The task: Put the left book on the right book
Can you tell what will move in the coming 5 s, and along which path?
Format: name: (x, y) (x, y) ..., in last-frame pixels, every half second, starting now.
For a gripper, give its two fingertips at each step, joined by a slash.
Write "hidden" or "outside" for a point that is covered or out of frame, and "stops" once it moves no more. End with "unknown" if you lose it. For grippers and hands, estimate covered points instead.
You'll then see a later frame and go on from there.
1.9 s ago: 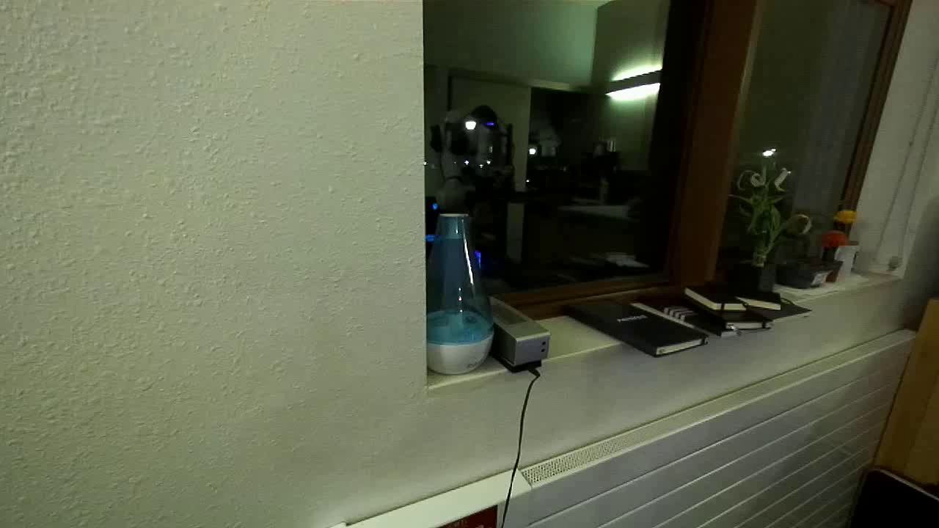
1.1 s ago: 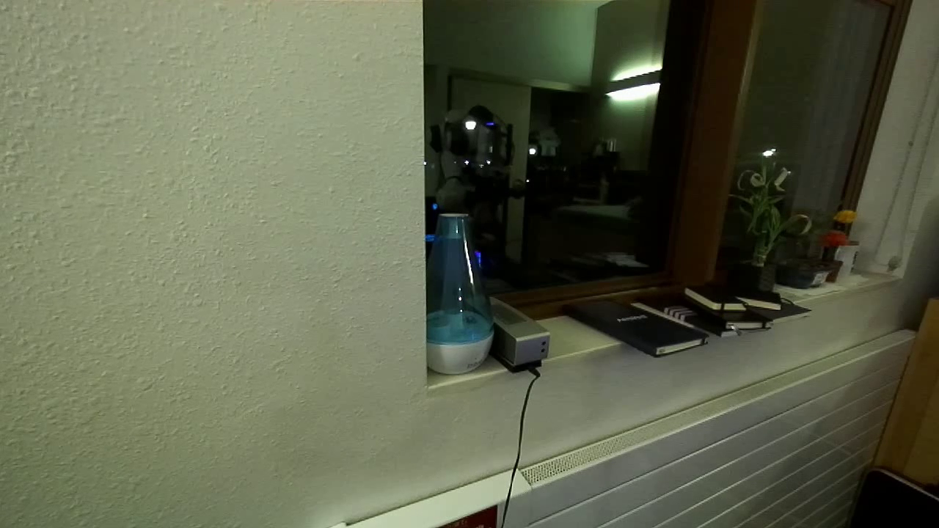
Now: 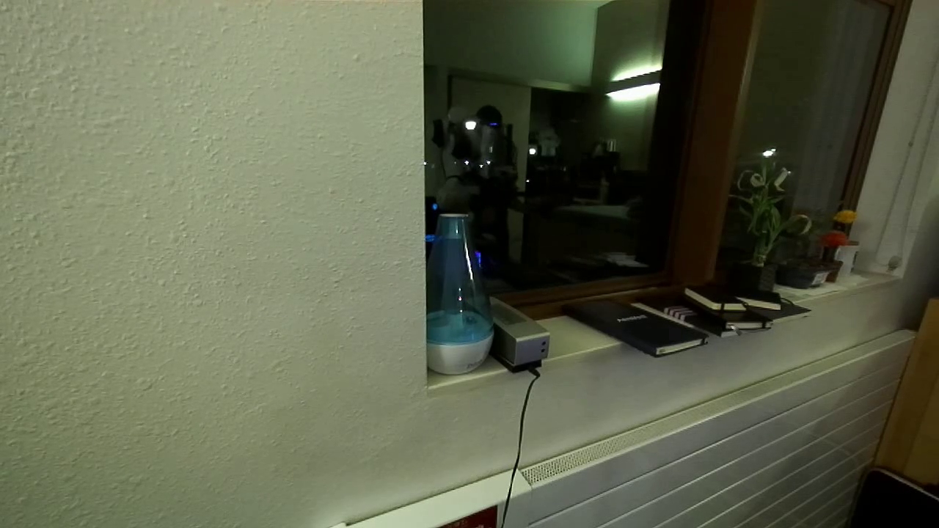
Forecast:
gripper: outside outside/(907, 368) (872, 357)/(828, 372) (835, 335)/(799, 363) (804, 312)/(779, 356) (775, 299)/(764, 353) (746, 295)/(747, 352) (742, 288)/(742, 342) (736, 296)/(726, 347) (720, 305)/(705, 355) (711, 296)/(695, 344)

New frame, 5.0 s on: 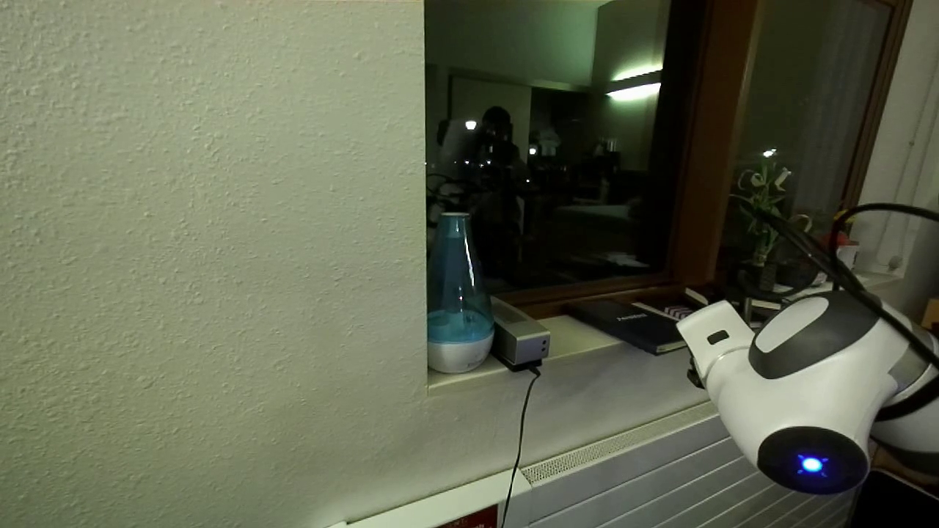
large black notebook: (634, 324) (634, 324) (634, 324) (634, 324) (634, 324) (634, 324) (634, 324) (633, 323) (632, 319) (631, 312) (627, 305)
gripper: (711, 296)/(695, 344) (711, 298)/(696, 345) (711, 298)/(696, 345) (705, 304)/(691, 352) (700, 304)/(686, 354) (697, 297)/(683, 346) (690, 297)/(688, 348) (682, 295)/(685, 346) (681, 285)/(683, 336) (680, 272)/(679, 323) (675, 262)/(672, 313)

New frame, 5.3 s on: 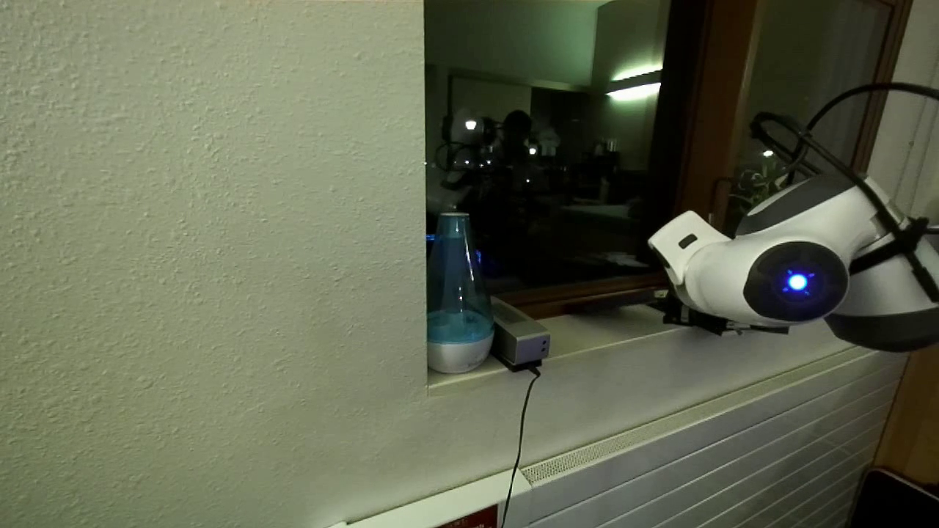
large black notebook: (625, 301) (625, 301) (626, 302) (628, 292) (634, 261) (674, 229) (694, 233) (712, 239) (731, 245) (729, 246) (723, 245)
gripper: (672, 252)/(666, 301) (669, 261)/(664, 310) (668, 287)/(667, 314) (669, 297)/(669, 309) (673, 257)/(672, 268) (705, 225)/(702, 235) (749, 223)/(746, 234) (775, 228)/(773, 239) (785, 236)/(784, 247) (779, 239)/(779, 250) (773, 233)/(772, 243)

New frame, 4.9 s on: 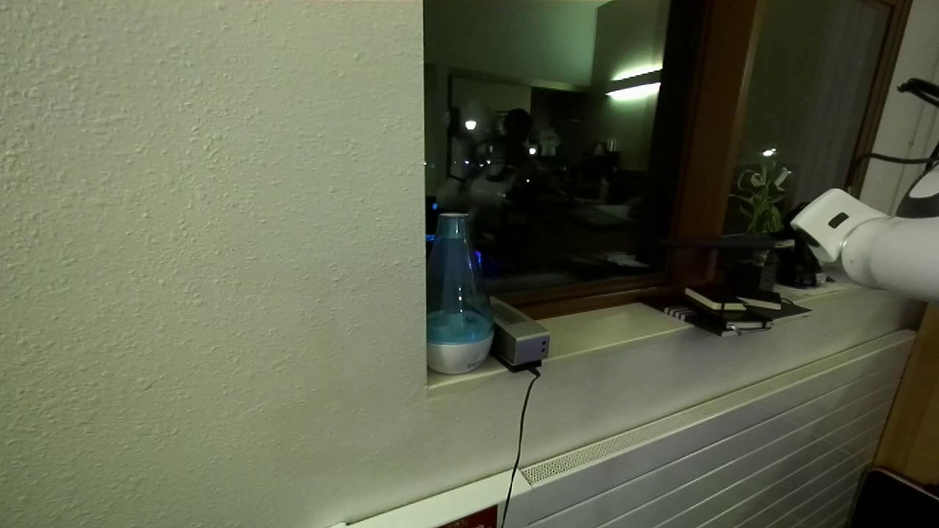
large black notebook: (726, 242) (713, 254) (691, 280) (689, 281) (696, 286) (705, 291) stops
gripper: (777, 234)/(776, 245) (755, 245)/(754, 255) (731, 271)/(730, 281) (730, 274)/(729, 283) (743, 280)/(742, 290) (749, 275)/(746, 301) (761, 267)/(754, 313) (767, 283)/(754, 329) (772, 324)/(751, 364) (841, 338)/(807, 368) outside/(900, 303)

